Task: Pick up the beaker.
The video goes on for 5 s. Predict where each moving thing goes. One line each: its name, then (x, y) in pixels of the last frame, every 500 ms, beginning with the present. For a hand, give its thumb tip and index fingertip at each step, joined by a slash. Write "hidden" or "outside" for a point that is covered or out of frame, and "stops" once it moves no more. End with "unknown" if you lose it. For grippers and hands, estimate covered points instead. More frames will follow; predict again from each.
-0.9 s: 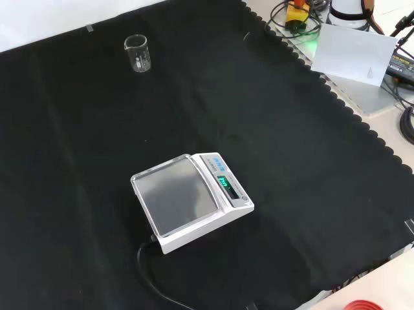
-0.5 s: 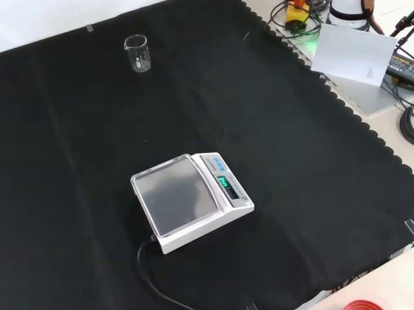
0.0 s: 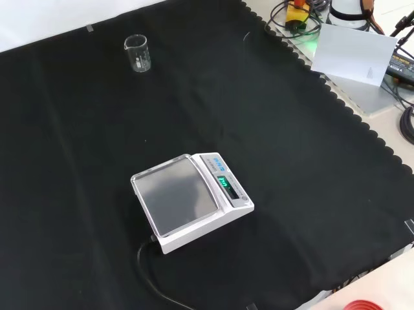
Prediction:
white and black robot hand: outside outside outside outside outside outside (118, 31)/(152, 40) (114, 38)/(148, 46) (114, 48)/(146, 57) (121, 51)/(151, 58) (128, 50)/(154, 59)

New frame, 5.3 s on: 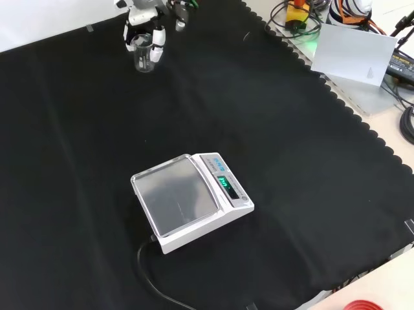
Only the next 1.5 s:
clear glass beaker: (144, 53) (139, 48) (136, 42) (133, 41)
white and black robot hand: (132, 49)/(154, 60) (127, 43)/(150, 55) (124, 37)/(149, 48) (118, 36)/(147, 48)

